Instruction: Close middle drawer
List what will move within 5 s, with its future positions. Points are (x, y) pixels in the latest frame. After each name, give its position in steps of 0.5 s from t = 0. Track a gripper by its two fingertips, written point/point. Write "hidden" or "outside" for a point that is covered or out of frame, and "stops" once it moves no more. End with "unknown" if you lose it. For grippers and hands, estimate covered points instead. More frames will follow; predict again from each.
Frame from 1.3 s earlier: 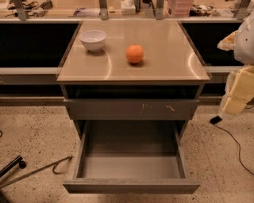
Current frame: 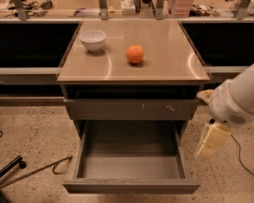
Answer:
robot gripper: (197, 95)/(198, 157) (190, 121)/(190, 181) (187, 134)/(188, 193) (179, 154)/(183, 201) (170, 172)/(175, 201) (167, 178)/(172, 201) (163, 186)/(168, 201) (159, 191)/(164, 201) (155, 189)/(160, 201) (150, 189)/(156, 201) (141, 184)/(148, 201)

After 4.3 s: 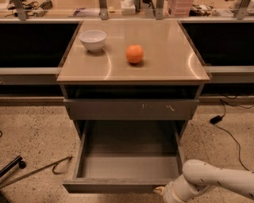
gray wooden drawer: (131, 154) (131, 150) (131, 146) (131, 142) (131, 137) (131, 129) (131, 128) (130, 123) (130, 118) (130, 117) (130, 113)
robot gripper: (153, 190)/(158, 201) (144, 186)/(151, 201) (138, 180)/(146, 201) (134, 173)/(143, 201) (129, 167)/(139, 201) (129, 156)/(137, 195) (131, 155)/(140, 192) (135, 147)/(142, 182) (136, 142)/(142, 176) (135, 142)/(141, 174) (135, 137)/(139, 171)

